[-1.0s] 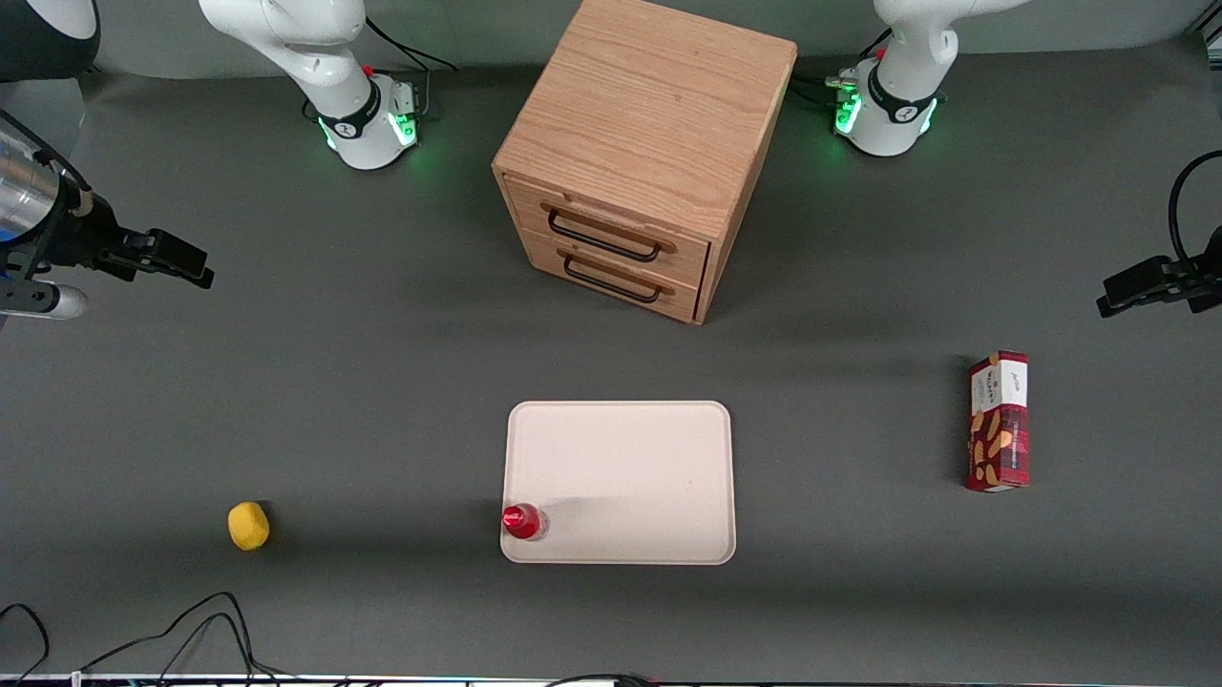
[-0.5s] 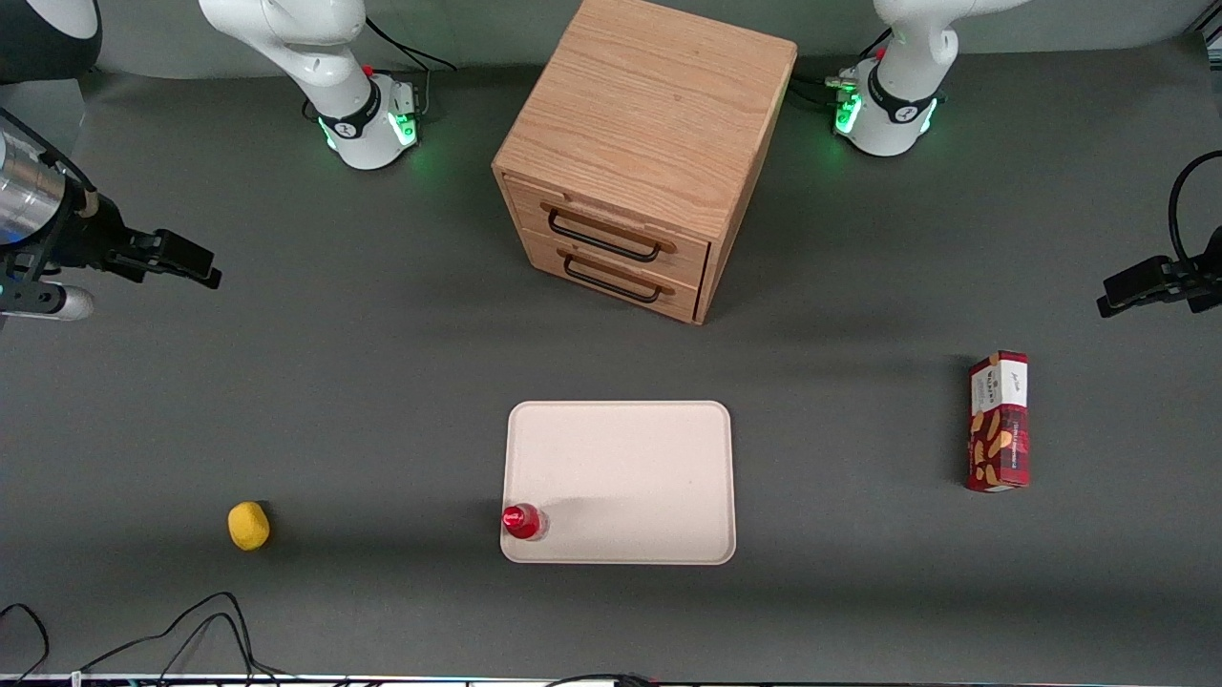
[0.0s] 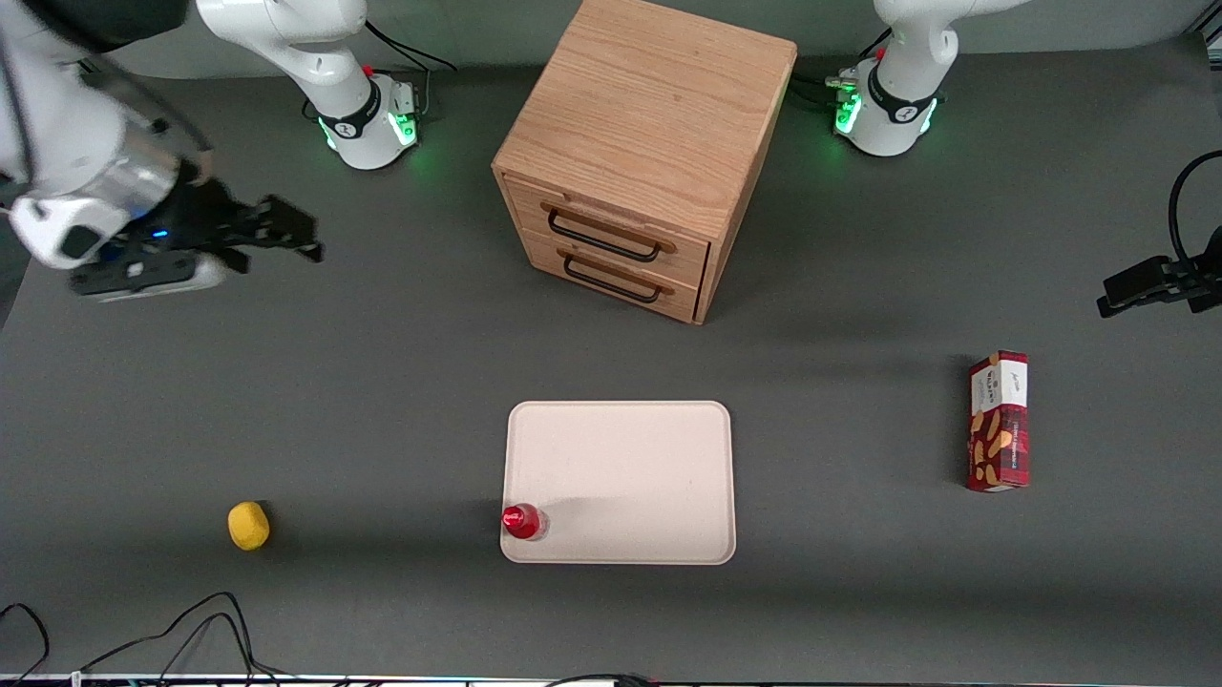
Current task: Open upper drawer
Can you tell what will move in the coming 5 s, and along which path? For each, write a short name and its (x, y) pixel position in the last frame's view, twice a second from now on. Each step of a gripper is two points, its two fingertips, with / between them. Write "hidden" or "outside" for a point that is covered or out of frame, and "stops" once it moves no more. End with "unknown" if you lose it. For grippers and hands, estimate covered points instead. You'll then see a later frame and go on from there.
upper wooden drawer with black handle: (636, 160) (636, 160) (636, 160) (636, 160) (636, 160) (636, 160) (636, 160) (634, 164) (627, 181) (618, 204) (610, 222)
gripper: (250, 266)/(318, 256) (443, 220)/(509, 183) (526, 209)/(582, 162) (535, 236)/(578, 180) (556, 280)/(587, 223) (573, 286)/(599, 231) (575, 288)/(601, 234) (578, 300)/(603, 246) (564, 322)/(588, 269) (548, 343)/(573, 290) (540, 359)/(566, 305)

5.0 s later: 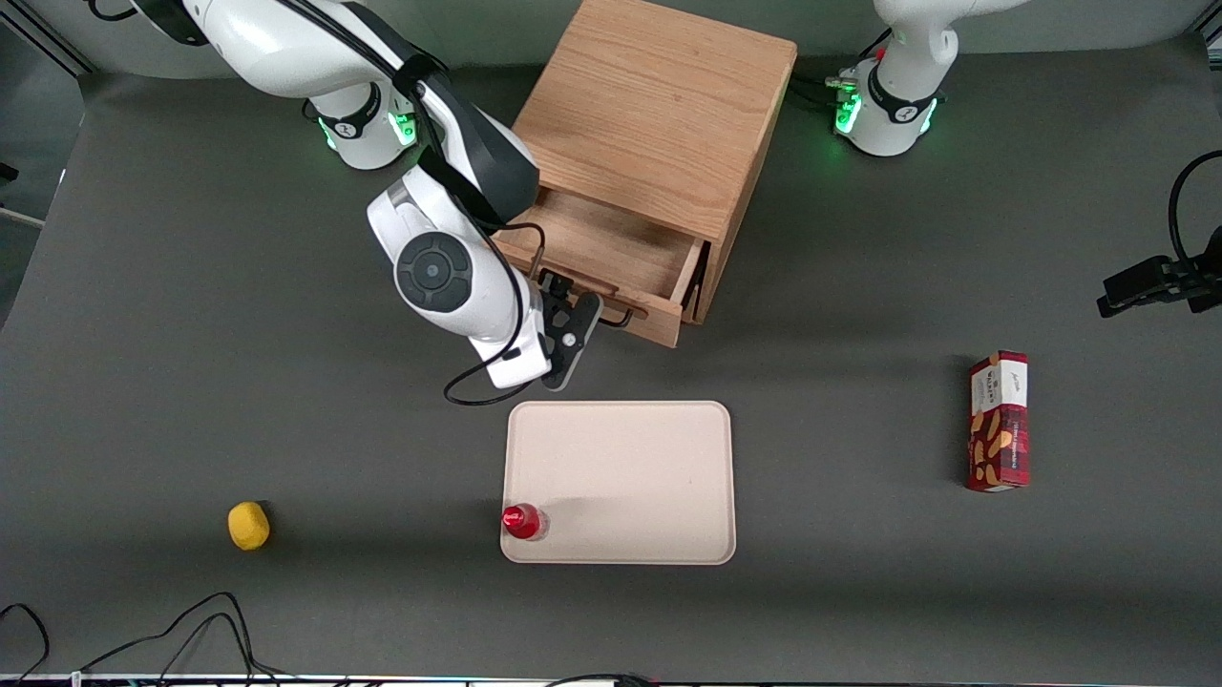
upper wooden drawer with black handle: (609, 223) (603, 237) (599, 249) (592, 265) (586, 279) (580, 291) stops
gripper: (539, 360)/(565, 306) (522, 376)/(550, 322) (519, 391)/(548, 337) (505, 409)/(536, 354) (500, 423)/(532, 369) (491, 435)/(524, 380) (490, 442)/(523, 387) (490, 443)/(525, 386) (399, 438)/(452, 378) (245, 358)/(311, 333) (177, 285)/(245, 288)

